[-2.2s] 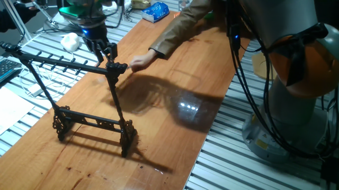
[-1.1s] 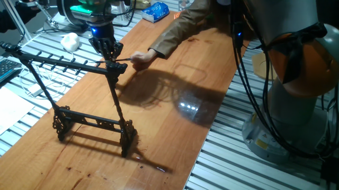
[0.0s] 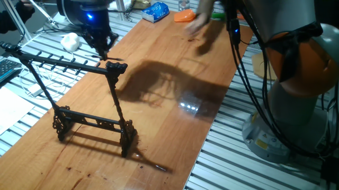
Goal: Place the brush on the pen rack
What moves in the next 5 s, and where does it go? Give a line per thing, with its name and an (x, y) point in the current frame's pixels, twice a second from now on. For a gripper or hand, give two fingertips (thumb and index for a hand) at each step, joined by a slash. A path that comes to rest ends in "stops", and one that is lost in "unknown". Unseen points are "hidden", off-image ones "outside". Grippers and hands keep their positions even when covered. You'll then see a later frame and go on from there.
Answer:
thin calligraphy brush: (104, 58) (102, 59) (100, 60) (99, 59) (99, 58) (96, 60) (93, 61) (91, 62) stops
gripper: (102, 59)/(104, 59) (95, 62)/(97, 62) (99, 63)/(101, 63) (99, 63)/(101, 63) (99, 63)/(101, 63) (93, 66)/(96, 66) (93, 66)/(95, 66) (91, 67)/(93, 67) (90, 65)/(93, 65) stops

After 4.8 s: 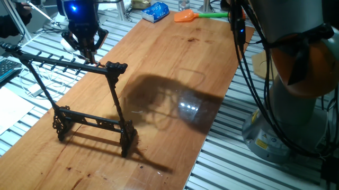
thin calligraphy brush: (89, 60) (90, 62) (90, 62) (90, 63) (91, 65) (92, 71) (94, 76) (95, 92) (95, 90) stops
gripper: (90, 63)/(92, 63) (91, 66)/(93, 66) (90, 66)/(92, 66) (90, 68)/(93, 68) (91, 70)/(93, 70) (92, 73)/(94, 73) (92, 75)/(94, 75) (91, 76)/(94, 76) (90, 75)/(93, 75) (89, 74)/(92, 74) (88, 72)/(91, 72)

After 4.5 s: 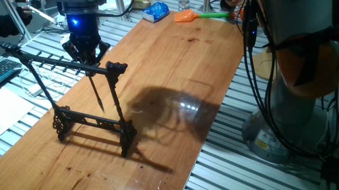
thin calligraphy brush: (96, 91) (95, 89) (93, 87) (92, 85) (92, 84) (92, 83) (92, 83) (92, 85) (97, 97) (110, 107) (111, 106)
hand on the left: (229, 4)/(232, 6) (230, 4)/(233, 6) (230, 4)/(234, 6) (233, 7)/(237, 11) (228, 11)/(233, 15) (221, 25)/(225, 30) (216, 33)/(219, 37) (220, 31)/(223, 36) (222, 30)/(226, 36) (209, 27)/(213, 33) (140, 67)/(140, 72)
gripper: (89, 74)/(92, 74) (88, 72)/(91, 72) (88, 71)/(90, 71) (87, 70)/(89, 71) (87, 71)/(89, 71) (88, 72)/(90, 73) (88, 73)/(91, 74) (87, 71)/(90, 72) (81, 70)/(94, 72) (78, 67)/(93, 69) (76, 61)/(91, 63)

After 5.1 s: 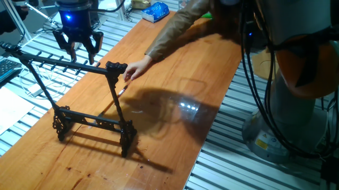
thin calligraphy brush: (111, 106) (111, 106) (111, 106) (113, 103) (124, 87) (150, 59) (175, 36) (187, 28) (192, 30) (190, 30) (156, 25)
hand on the left: (126, 75)/(125, 80) (127, 77)/(127, 82) (127, 78)/(129, 83) (129, 76)/(131, 81) (137, 60)/(139, 64) (156, 32)/(159, 35) (169, 12)/(174, 14) (180, 6)/(184, 9) (187, 6)/(191, 8) (185, 6)/(190, 7) (155, 10)/(157, 12)
hand on the right: outside outside outside outside outside outside outside (188, 6)/(184, 8) (195, 7)/(192, 8) (195, 7)/(192, 9) (199, 9)/(196, 12)
gripper: (75, 60)/(91, 62) (75, 61)/(91, 63) (76, 60)/(92, 62) (77, 56)/(92, 57) (77, 54)/(93, 56) (77, 44)/(93, 45) (78, 42)/(94, 43) (78, 45)/(94, 46) (76, 45)/(98, 46) stops

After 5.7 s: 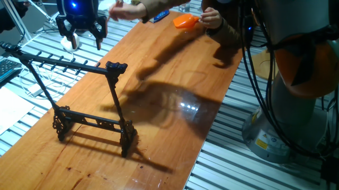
thin calligraphy brush: (110, 18) (118, 30) (115, 34) (109, 39) (102, 42) (94, 45) (91, 44) stops
hand on the left: (113, 14)/(110, 18) (115, 28)/(113, 30) (115, 35)/(111, 34) (115, 39)/(110, 38) (114, 38)/(109, 36) (113, 33)/(108, 32) (115, 23)/(109, 20) (154, 15)/(152, 12) (200, 33)/(204, 32) (198, 56)/(201, 59) outside
hand on the right: (205, 11)/(201, 15) (206, 11)/(202, 15) (206, 11)/(202, 15) (207, 12)/(203, 16) (207, 12)/(204, 16) (208, 12)/(204, 16) (208, 12)/(204, 16) (210, 12)/(207, 16) (213, 9)/(209, 12) (212, 3)/(208, 5) outside
gripper: (76, 47)/(98, 48) (76, 48)/(98, 50) (77, 47)/(99, 49) (77, 49)/(99, 51) (78, 50)/(98, 52) (83, 50)/(96, 52) (88, 51)/(91, 51) (88, 50)/(91, 50) (89, 50)/(92, 50) (86, 51)/(89, 51) (86, 49)/(89, 49)

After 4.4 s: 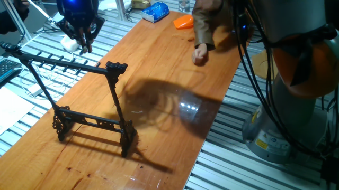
thin calligraphy brush: (88, 43) (89, 43) (89, 44) (89, 44) (90, 47) (90, 46) (90, 45) (90, 45) (90, 45) (90, 48) (89, 51)
hand on the left: (198, 56)/(201, 59) outside outside outside outside (225, 12)/(229, 14) stops
hand on the right: (212, 3)/(208, 5) outside outside outside outside (249, 24)/(246, 28) (249, 24)/(246, 28) (249, 23)/(246, 27) (251, 21)/(247, 25) stops
gripper: (87, 51)/(90, 51) (86, 50)/(89, 50) (87, 51)/(90, 51) (87, 53)/(90, 53) (87, 56)/(90, 56) (87, 54)/(90, 54) (87, 53)/(89, 53) (86, 52)/(89, 52) (86, 54)/(89, 54) (86, 57)/(89, 57) (87, 60)/(89, 60)

